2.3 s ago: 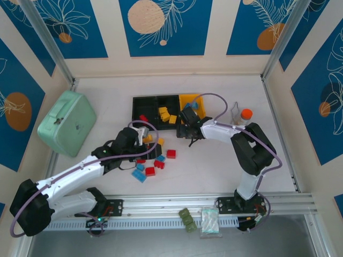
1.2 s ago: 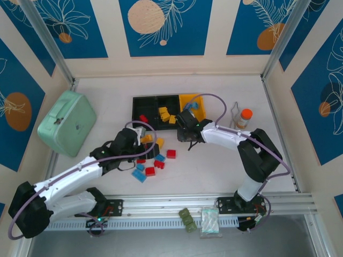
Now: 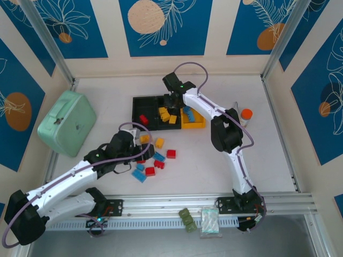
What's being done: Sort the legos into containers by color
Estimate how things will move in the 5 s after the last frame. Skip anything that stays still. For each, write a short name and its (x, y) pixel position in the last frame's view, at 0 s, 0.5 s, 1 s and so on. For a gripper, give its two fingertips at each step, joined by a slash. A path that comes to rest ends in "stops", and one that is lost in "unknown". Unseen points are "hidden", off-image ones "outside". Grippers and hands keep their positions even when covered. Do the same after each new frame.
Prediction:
robot's left gripper: (142, 151)/(153, 149) (140, 152)/(151, 150) (135, 158)/(147, 157) (141, 169)/(153, 168) (143, 172)/(155, 172) (149, 169)/(159, 169) (150, 169)/(161, 169) (153, 167)/(160, 167) (146, 147)/(153, 147) (141, 118)/(149, 118) (144, 111)/(151, 112)
robot's right gripper: (169, 105)/(176, 105) (168, 108)/(177, 107) (177, 123)/(187, 122) (190, 148)/(200, 148) (190, 157)/(199, 157) (191, 159)/(200, 159) (191, 159)/(200, 159) (191, 160)/(199, 161) (184, 163)/(191, 162) (181, 161)/(189, 160) (182, 160)/(190, 159)

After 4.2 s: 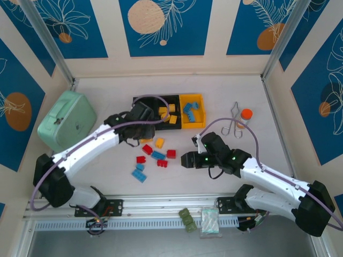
red square lego brick: (171, 154) (171, 154) (171, 154) (171, 154) (171, 154) (171, 154) (171, 154) (171, 155) (171, 148) (156, 123) (149, 107)
robot's left gripper: (142, 132)/(150, 132) (142, 113)/(149, 113) (144, 111)/(152, 112) (142, 108)/(152, 108) (146, 127)/(157, 128) (162, 146)/(174, 148) (165, 148)/(177, 151) (169, 151)/(176, 152) (168, 146)/(175, 148) (152, 120)/(158, 120) (143, 101)/(149, 101)
robot's right gripper: (182, 161)/(190, 160) (181, 160)/(189, 160) (183, 159)/(191, 159) (182, 160)/(190, 159) (184, 158)/(194, 158) (199, 158)/(208, 160) (198, 161)/(208, 164) (198, 162)/(208, 165) (196, 163)/(206, 165) (187, 157)/(196, 159) (184, 158)/(194, 159)

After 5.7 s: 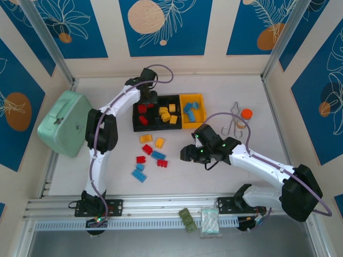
red narrow lego brick: (147, 149) (147, 149) (147, 149) (147, 149) (147, 149) (148, 150) (148, 147) (146, 131) (145, 114) (147, 115) (147, 117)
robot's left gripper: (145, 101)/(153, 101) (144, 100)/(154, 99) (139, 126)/(149, 126) (133, 152)/(145, 148) (139, 151)/(151, 146) (144, 150)/(153, 146) (146, 147)/(151, 145) (142, 124)/(147, 122) (142, 112)/(147, 111) (144, 113)/(150, 112) (143, 112)/(152, 110)
robot's right gripper: (183, 157)/(192, 158) (183, 157)/(192, 158) (182, 158)/(192, 158) (173, 162)/(184, 160) (172, 161)/(182, 159) (175, 161)/(186, 160) stops

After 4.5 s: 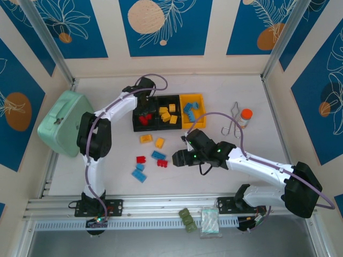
small yellow lego brick: (160, 143) hidden hidden (160, 143) (162, 143) (165, 143) hidden hidden hidden (166, 102) (166, 102)
robot's left gripper: (144, 113)/(150, 112) (143, 112)/(152, 110) (134, 136)/(145, 134) (124, 162)/(136, 159) (124, 165)/(135, 161) (126, 164)/(137, 160) (132, 160)/(142, 154) (136, 149)/(146, 144) (136, 149)/(146, 143) (136, 150)/(145, 144) (134, 152)/(144, 146)
robot's right gripper: (175, 160)/(186, 158) (176, 160)/(186, 158) (170, 152)/(184, 150) (157, 144)/(171, 144) (158, 144)/(168, 144) (162, 144)/(167, 144) (170, 130)/(176, 130) (170, 108)/(175, 108) (167, 101)/(172, 102) stops

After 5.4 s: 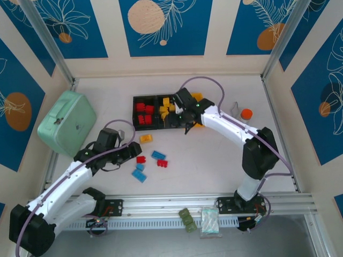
red studded lego brick: (162, 163) (162, 163) hidden hidden hidden hidden hidden hidden (142, 114) stops
robot's left gripper: (130, 156)/(140, 150) (124, 163)/(135, 157) (124, 166)/(135, 160) (125, 166)/(135, 160) (126, 164)/(136, 158) (127, 156)/(137, 150) (126, 157)/(136, 151) (125, 160)/(135, 153) (125, 160)/(135, 154) (125, 163)/(137, 158) (132, 161)/(144, 162)
robot's right gripper: (169, 124)/(179, 124) (166, 147)/(176, 143) (159, 163)/(168, 158) (159, 170)/(163, 168) (156, 157)/(160, 155) (147, 119)/(151, 119) (141, 111)/(145, 111) (140, 111)/(146, 111) (143, 111)/(150, 111) (162, 126)/(170, 125) (178, 162)/(184, 161)

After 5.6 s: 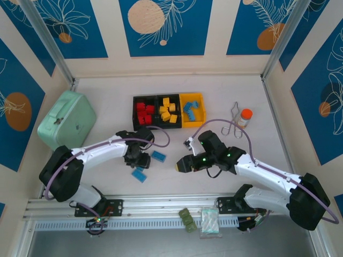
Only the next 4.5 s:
small blue lego brick: (140, 167) (140, 167) hidden hidden hidden hidden hidden (197, 116) stops
robot's left gripper: (136, 164)/(145, 166) (139, 166)/(145, 167) (141, 162)/(146, 163) (162, 134)/(166, 135) (185, 115)/(190, 115) (193, 111)/(198, 111) (192, 112)/(200, 112) (167, 128)/(178, 130) (149, 146)/(165, 150) (149, 151)/(165, 157)
robot's right gripper: (177, 168)/(183, 166) (176, 167)/(182, 166) (180, 163)/(186, 162) (201, 152)/(208, 154) (204, 157)/(210, 160) (205, 158)/(211, 161) (205, 158)/(210, 161) (194, 164)/(202, 166) (183, 167)/(194, 165) (184, 168)/(194, 166)

